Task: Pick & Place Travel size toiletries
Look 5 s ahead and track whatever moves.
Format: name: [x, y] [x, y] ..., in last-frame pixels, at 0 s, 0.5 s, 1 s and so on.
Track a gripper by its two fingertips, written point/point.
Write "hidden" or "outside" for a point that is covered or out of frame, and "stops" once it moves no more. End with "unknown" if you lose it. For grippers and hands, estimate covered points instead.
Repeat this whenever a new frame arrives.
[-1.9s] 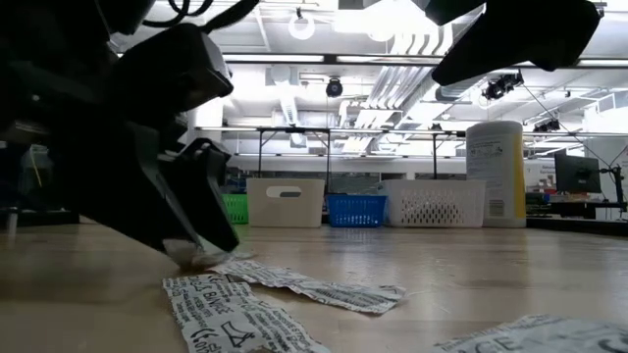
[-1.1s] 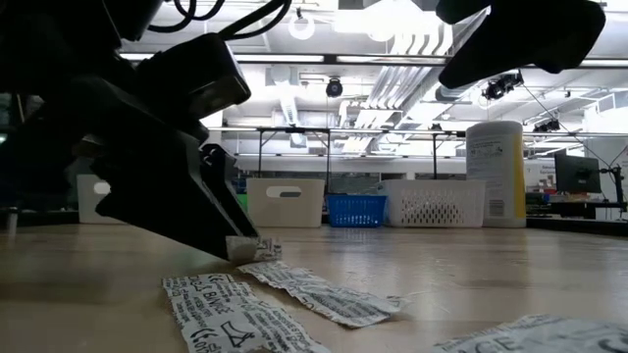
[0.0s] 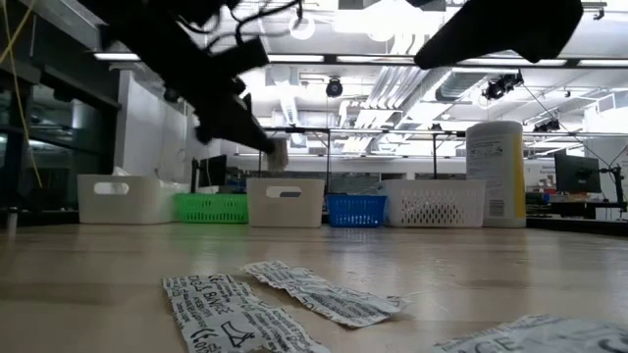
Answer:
printed bandage wrapper: [540, 340] [540, 340] [540, 340] [540, 340] [540, 340] [540, 340] [540, 340] [529, 336] [521, 330] [473, 250] [379, 96]
robot's left gripper: [273, 150]/[273, 150] [277, 152]/[277, 152] [276, 165]/[278, 169] [264, 149]/[267, 152] [250, 122]/[248, 121] [232, 133]/[229, 133] [231, 134]/[228, 133] [231, 134]/[228, 133] [230, 135]/[227, 134] [227, 136]/[224, 136] [222, 143]/[220, 146]
robot's right gripper: [410, 6]/[419, 63] [378, 33]/[392, 71] [365, 48]/[380, 84] [396, 31]/[397, 77] outside/[497, 63] outside/[477, 61] outside/[472, 199] outside/[493, 304] outside outside [358, 106]/[358, 106]

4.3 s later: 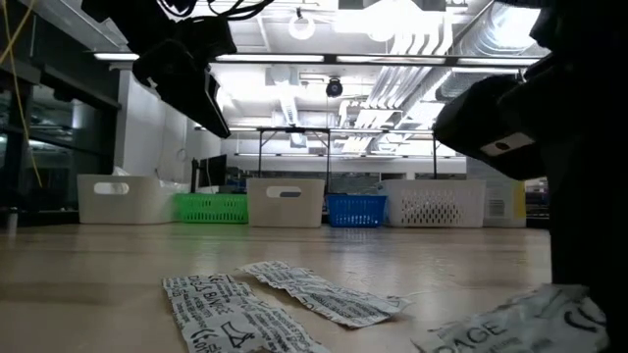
printed bandage wrapper: [520, 328] [402, 135] hidden hidden hidden hidden hidden hidden hidden hidden hidden
long printed bandage wrapper: [323, 293] [323, 293] [323, 293] [323, 293] [323, 293] [323, 293] [323, 293] [324, 295] [329, 306] [309, 280] [299, 152]
robot's left gripper: [229, 136]/[226, 135] [231, 140]/[229, 142] [204, 131]/[203, 132] [193, 122]/[192, 120] [192, 123]/[191, 121] [191, 124]/[190, 122] [190, 124]/[189, 123] [188, 126]/[187, 125] [183, 131]/[182, 130] stops
robot's right gripper: outside [421, 109]/[421, 109] [305, 113]/[305, 113] [294, 147]/[295, 147] [296, 156]/[307, 161] [344, 141]/[337, 151] [340, 118]/[310, 126] [300, 199]/[247, 188] [349, 332]/[287, 294] [339, 336]/[331, 330] [298, 140]/[298, 140]

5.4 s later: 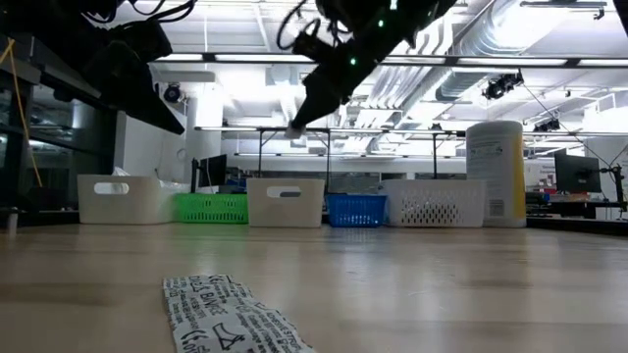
long printed bandage wrapper: [293, 132] [300, 165] hidden hidden hidden hidden hidden hidden hidden hidden hidden
wide printed bandage wrapper: [232, 318] [232, 318] [232, 318] [232, 318] [232, 318] [232, 318] [232, 318] [232, 314] [235, 295] [238, 277] [256, 243]
robot's left gripper: [183, 131]/[182, 129] [184, 129]/[183, 126] [183, 129]/[181, 124] [205, 145]/[203, 137] [221, 165]/[219, 157] [232, 185]/[229, 173] [245, 208]/[236, 195] [234, 269]/[240, 270] [195, 351]/outside outside [265, 138]/[265, 138]
robot's right gripper: [295, 124]/[295, 124] [302, 158]/[303, 157] [301, 159]/[309, 158] [330, 134]/[338, 143] [398, 120]/[399, 128] [492, 40]/[475, 66] outside/[555, 43] outside/[583, 35] outside/[594, 33] stops

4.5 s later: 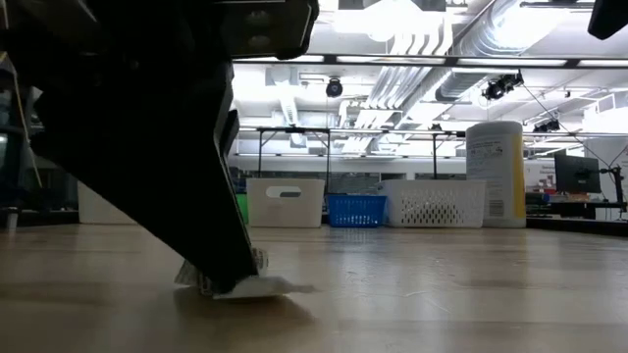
wide printed bandage wrapper: [238, 277] [256, 243] [274, 209] [292, 176] hidden hidden hidden hidden hidden hidden hidden
robot's left gripper: outside [265, 138]/[265, 138] [291, 143]/[291, 143] [288, 166]/[289, 167] [288, 160]/[292, 159] [264, 118]/[265, 111] [202, 94]/[199, 85] [167, 116]/[165, 108] [160, 133]/[161, 128] [159, 138]/[162, 134] [159, 139]/[162, 136]
robot's right gripper: outside/[595, 33] outside/[593, 32] [565, 13]/[523, 41] [522, 28]/[498, 49] [485, 7]/[473, 33] [461, 45]/[469, 58] [411, 68]/[405, 90] [447, 109]/[442, 128] [471, 111]/[465, 128] [482, 121]/[474, 137] [481, 126]/[474, 144]

